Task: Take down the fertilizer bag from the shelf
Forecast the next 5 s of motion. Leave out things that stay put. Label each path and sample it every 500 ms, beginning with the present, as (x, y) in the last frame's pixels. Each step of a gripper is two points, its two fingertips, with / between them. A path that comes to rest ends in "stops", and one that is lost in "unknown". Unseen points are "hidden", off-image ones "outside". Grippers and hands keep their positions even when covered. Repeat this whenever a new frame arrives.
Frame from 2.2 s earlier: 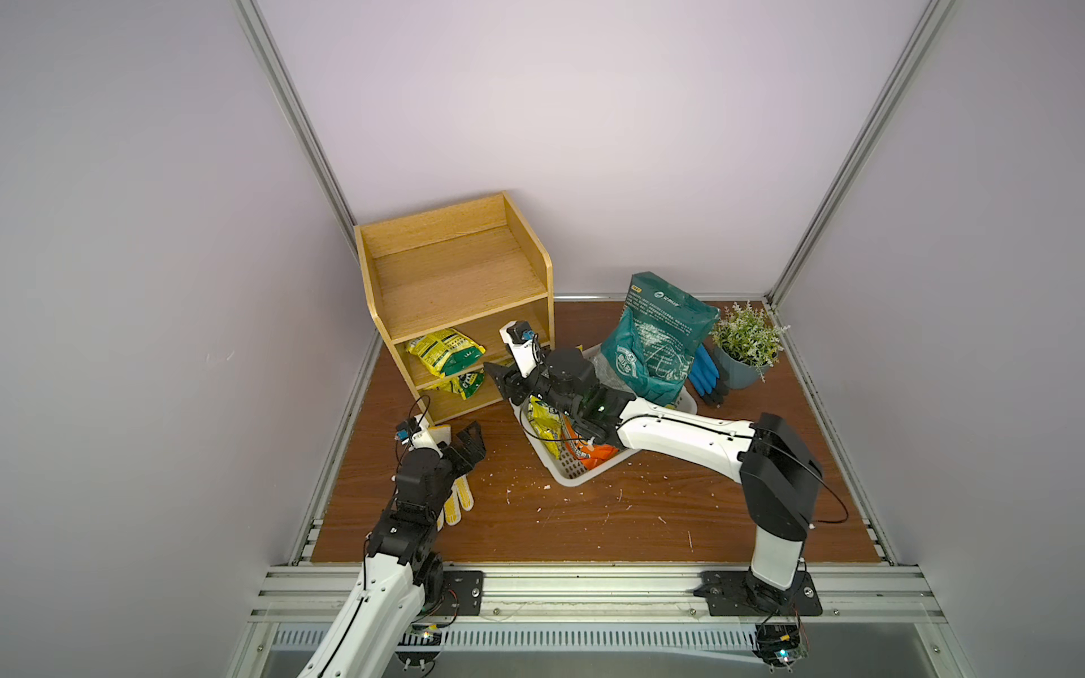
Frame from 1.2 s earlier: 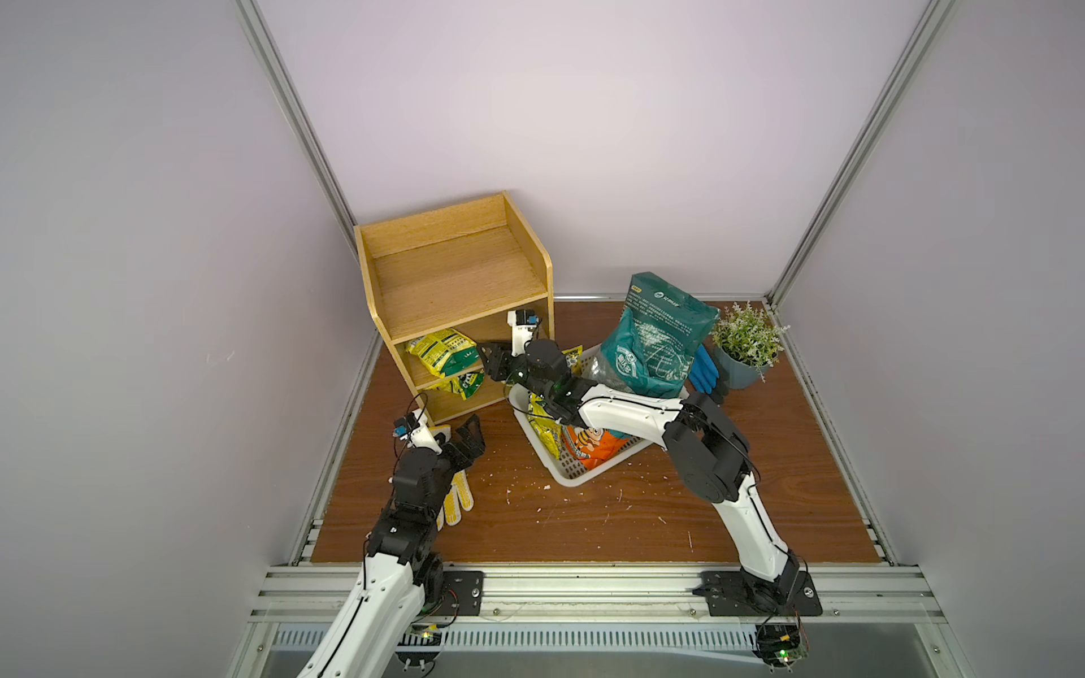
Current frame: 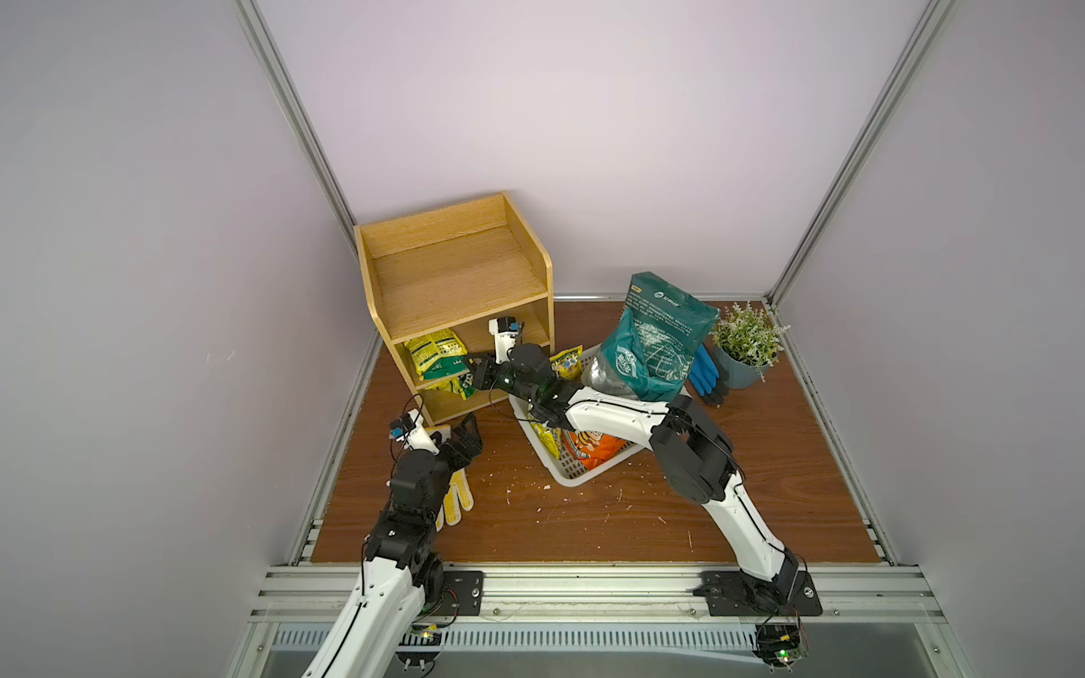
yellow and green fertilizer bag: (439, 354) (479, 376) (519, 399) (548, 420) (559, 432) (561, 429) (558, 426) stops
robot's left gripper: (439, 433)/(472, 415) (437, 434)/(470, 415) (437, 434)/(470, 416) (447, 397)/(485, 383) (439, 392)/(479, 381) (438, 393)/(478, 381) (429, 399)/(471, 385) (413, 422)/(451, 398) (399, 440)/(429, 408) (390, 424)/(423, 394) (390, 426)/(423, 397)
robot's right gripper: (463, 357)/(464, 357) (482, 334)/(483, 334) (527, 350)/(528, 350) (555, 398)/(555, 397) (585, 411)/(586, 410) (570, 414)/(571, 414) (557, 402)/(570, 388) (496, 439)/(507, 422) (469, 433)/(476, 415) (457, 409)/(465, 392) (455, 385)/(462, 375)

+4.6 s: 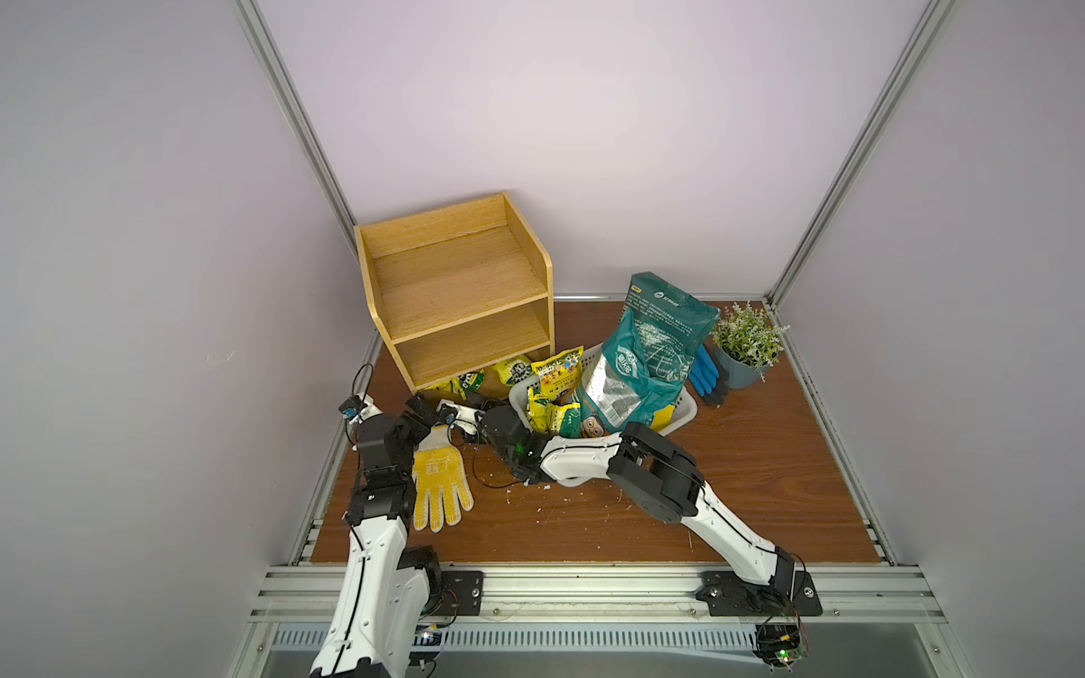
yellow and green fertilizer bag: (461, 383) (461, 383) (461, 383) (461, 383) (461, 383) (459, 395) (465, 405) (489, 402) (542, 391) (571, 418) (576, 443)
robot's left gripper: (390, 423)/(423, 394) (388, 429)/(421, 399) (363, 459)/(393, 419) (357, 459)/(384, 417) (353, 450)/(380, 408) (364, 439)/(392, 401) (380, 424)/(412, 393) (394, 406)/(429, 382) (459, 406)/(496, 395) stops
robot's right gripper: (458, 405)/(466, 389) (455, 387)/(463, 376) (459, 398)/(468, 385) (455, 396)/(460, 382) (457, 388)/(457, 387) (458, 396)/(459, 395) (469, 397)/(469, 397) (486, 383)/(487, 382) (545, 371)/(545, 370) (580, 395)/(580, 395) (584, 418)/(585, 417)

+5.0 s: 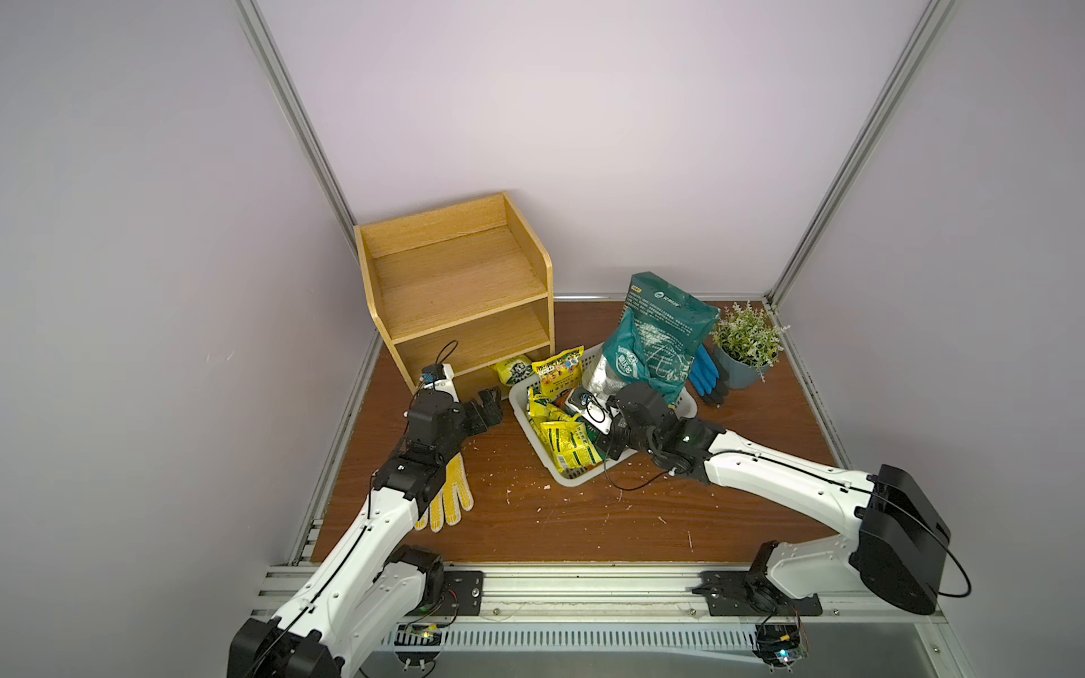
yellow and green fertilizer bag: (515, 370) (515, 370) (515, 370) (515, 370) (509, 370) (500, 370) (498, 370) (498, 370) (498, 370) (495, 372) (489, 377)
wooden shelf: (459, 305) (459, 305) (459, 305) (459, 305) (452, 301) (441, 294) stops
robot's left gripper: (462, 402)/(500, 389) (461, 400)/(499, 388) (459, 400)/(498, 388) (442, 401)/(483, 386) (407, 388)/(448, 368) (383, 364)/(420, 341) (421, 412)/(445, 387) (473, 396)/(483, 376) (485, 395)/(493, 378) (494, 377)/(494, 376) (483, 375)/(483, 374)
robot's right gripper: (584, 419)/(584, 418) (579, 415)/(591, 396) (568, 448)/(573, 442) (567, 461)/(572, 456) (555, 436)/(584, 405) (560, 405)/(592, 380) (558, 406)/(588, 382) (555, 403)/(586, 379) (563, 403)/(595, 378) (564, 403)/(596, 377) (555, 417)/(581, 380)

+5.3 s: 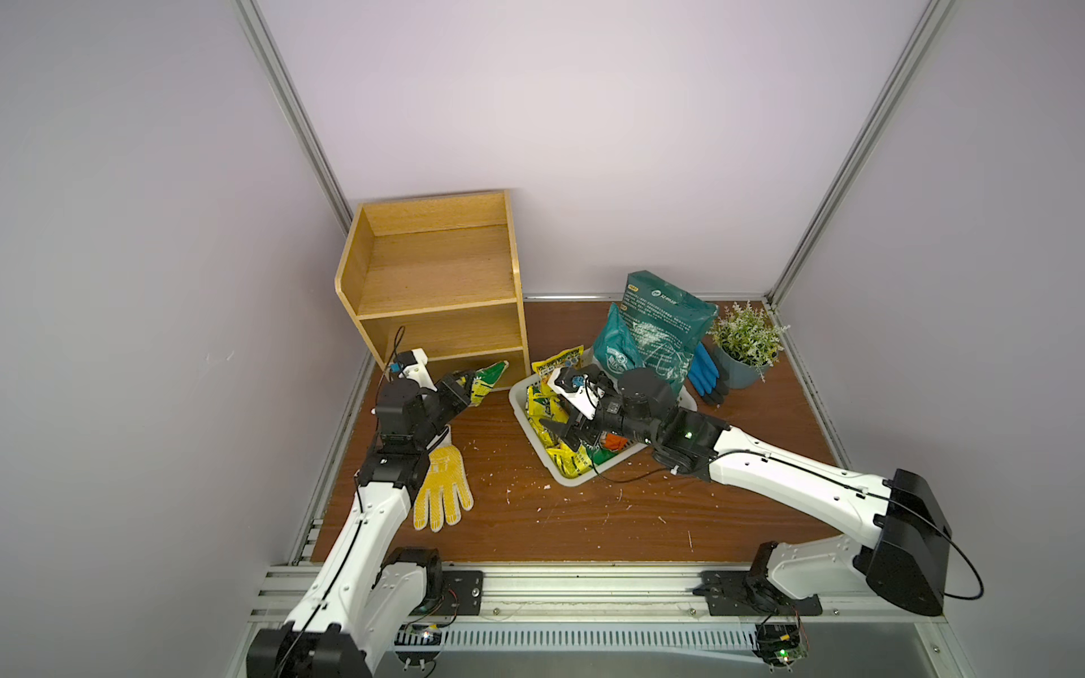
yellow and green fertilizer bag: (485, 381) (505, 393) (516, 394) (535, 388) (554, 388) (555, 409) stops
robot's left gripper: (473, 373)/(474, 372) (500, 376)/(501, 375) (511, 381)/(512, 381) (465, 365)/(500, 353) (452, 381)/(485, 361) (440, 385)/(476, 366) (423, 397)/(464, 378) (404, 416)/(451, 401) (412, 423)/(458, 414) (419, 399)/(462, 392) (419, 399)/(462, 393)
robot's right gripper: (542, 418)/(563, 375) (523, 412)/(537, 361) (518, 393)/(519, 386) (537, 392)/(538, 391) (566, 382)/(567, 382) (557, 404)/(557, 403) (544, 400)/(562, 385) (541, 401)/(542, 400) (556, 380)/(581, 359) (693, 369)/(735, 364) (724, 406)/(761, 412)

